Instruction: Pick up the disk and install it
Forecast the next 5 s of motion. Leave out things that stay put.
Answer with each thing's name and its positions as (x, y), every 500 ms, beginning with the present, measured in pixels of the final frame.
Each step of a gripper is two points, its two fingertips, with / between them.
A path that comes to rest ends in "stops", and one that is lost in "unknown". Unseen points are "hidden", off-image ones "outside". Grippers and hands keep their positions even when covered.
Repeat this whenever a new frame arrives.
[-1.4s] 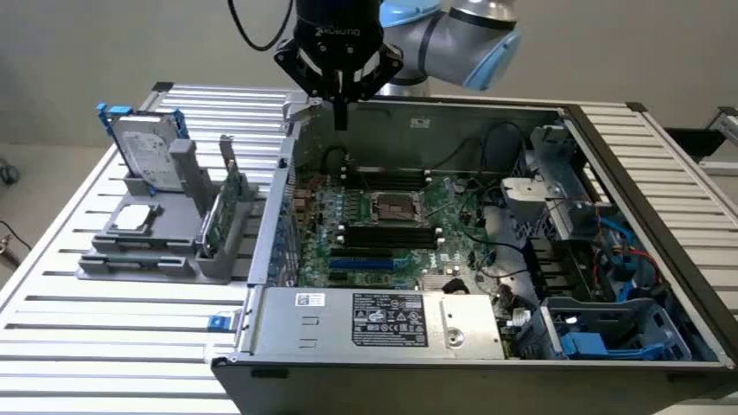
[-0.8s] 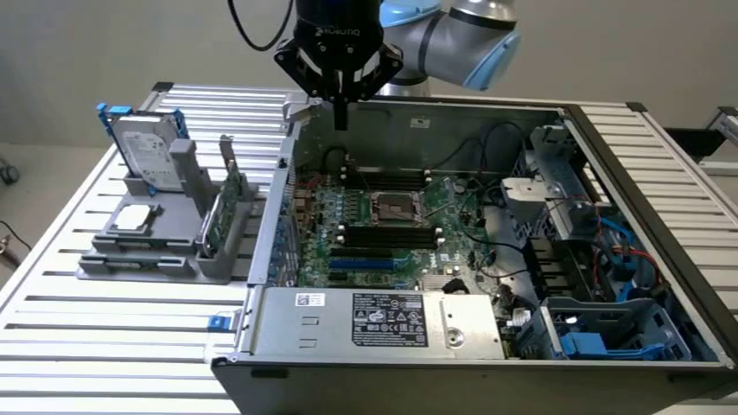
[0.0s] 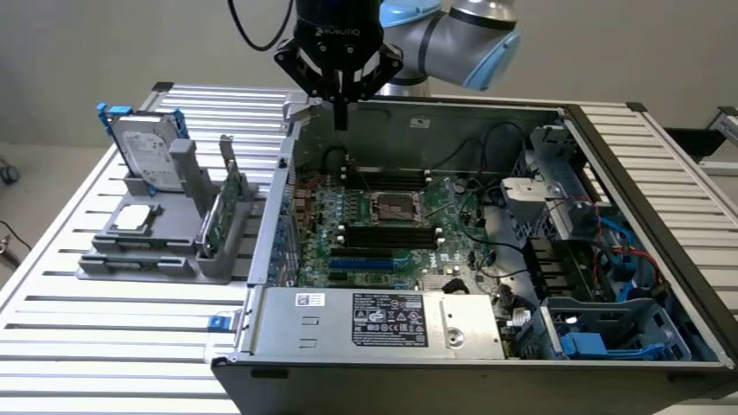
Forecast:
gripper: (346, 132)/(346, 132) (338, 127)/(338, 127) (323, 119)/(323, 119) (305, 115)/(305, 115) (287, 111)/(286, 111) (269, 107)/(269, 107) (252, 104)/(251, 104) (235, 101)/(234, 101) (219, 98)/(218, 98) (204, 97)/(203, 97) (189, 97)/(189, 97)

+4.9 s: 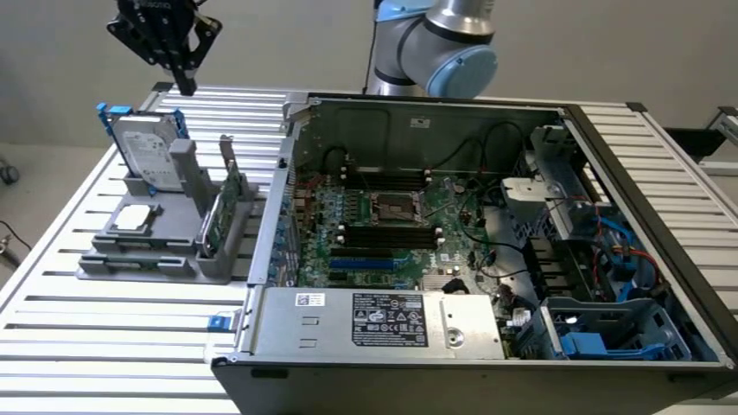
gripper: (192, 97)/(192, 97) (178, 97)/(178, 97) (165, 97)/(164, 96) (151, 96)/(150, 96) (134, 96)/(134, 96) (123, 96)/(123, 96) stops

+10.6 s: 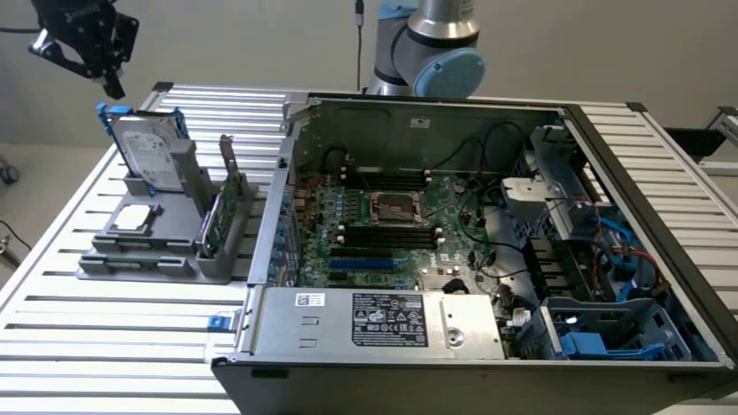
gripper: (120, 101)/(119, 101) (120, 102)/(120, 102) (120, 103)/(120, 103) (120, 104)/(120, 104) (120, 103)/(120, 103) (121, 102)/(121, 102) (122, 100)/(120, 103) (123, 97)/(114, 107) (126, 97)/(111, 114) (128, 102)/(113, 120) (130, 108)/(116, 126)

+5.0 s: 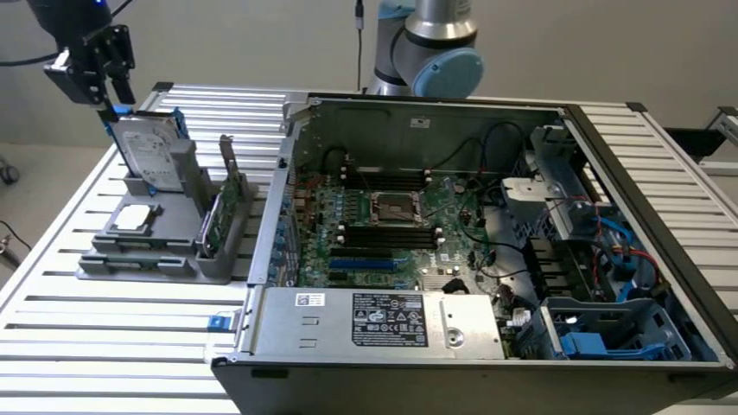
gripper: (130, 108)/(116, 126) (132, 113)/(118, 131) (134, 118)/(121, 136) (135, 123)/(124, 141) (137, 125)/(126, 144) stops

